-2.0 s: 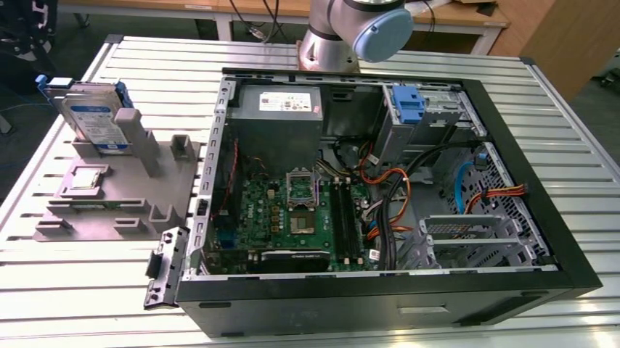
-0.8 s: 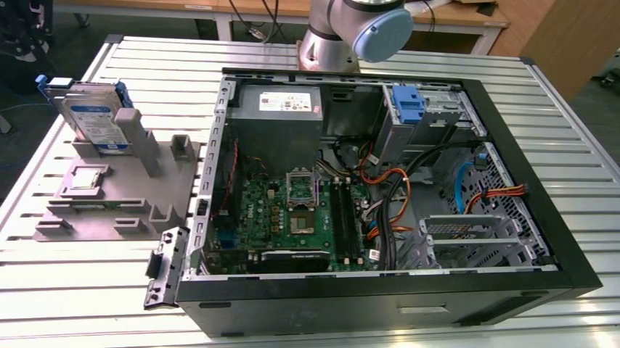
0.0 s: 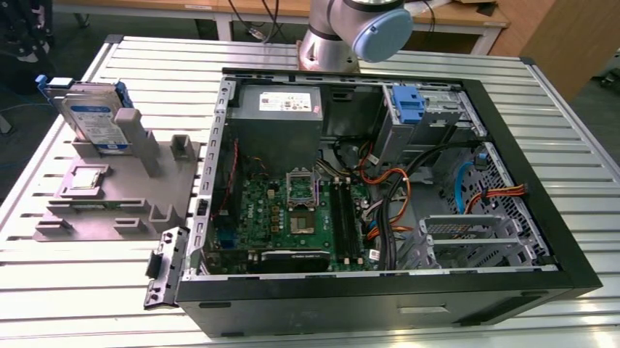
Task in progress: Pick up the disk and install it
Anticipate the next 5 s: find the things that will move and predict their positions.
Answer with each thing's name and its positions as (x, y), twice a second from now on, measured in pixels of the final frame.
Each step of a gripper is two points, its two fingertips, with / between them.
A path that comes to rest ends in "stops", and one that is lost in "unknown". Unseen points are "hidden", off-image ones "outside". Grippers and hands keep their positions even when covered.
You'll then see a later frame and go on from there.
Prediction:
gripper: (48, 74)/(48, 74) (49, 73)/(49, 73) (56, 71)/(47, 79) (61, 70)/(46, 86) (64, 71)/(48, 89) (65, 73)/(50, 91) (67, 73)/(52, 92) (66, 75)/(52, 94) (68, 78)/(54, 96) (68, 81)/(54, 100) (71, 85)/(57, 104)

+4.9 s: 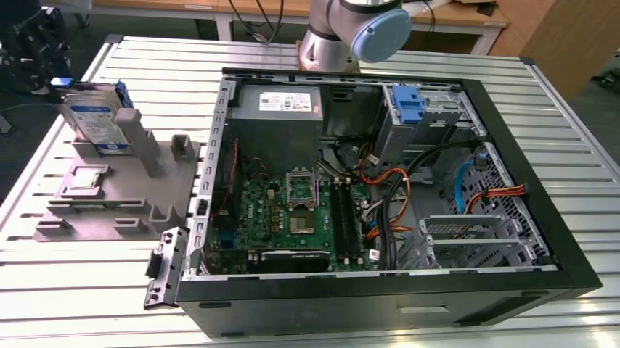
gripper: (70, 84)/(57, 103) (72, 87)/(59, 106) (73, 89)/(60, 108) (73, 90)/(61, 109) (74, 90)/(62, 109) (75, 92)/(63, 110) stops

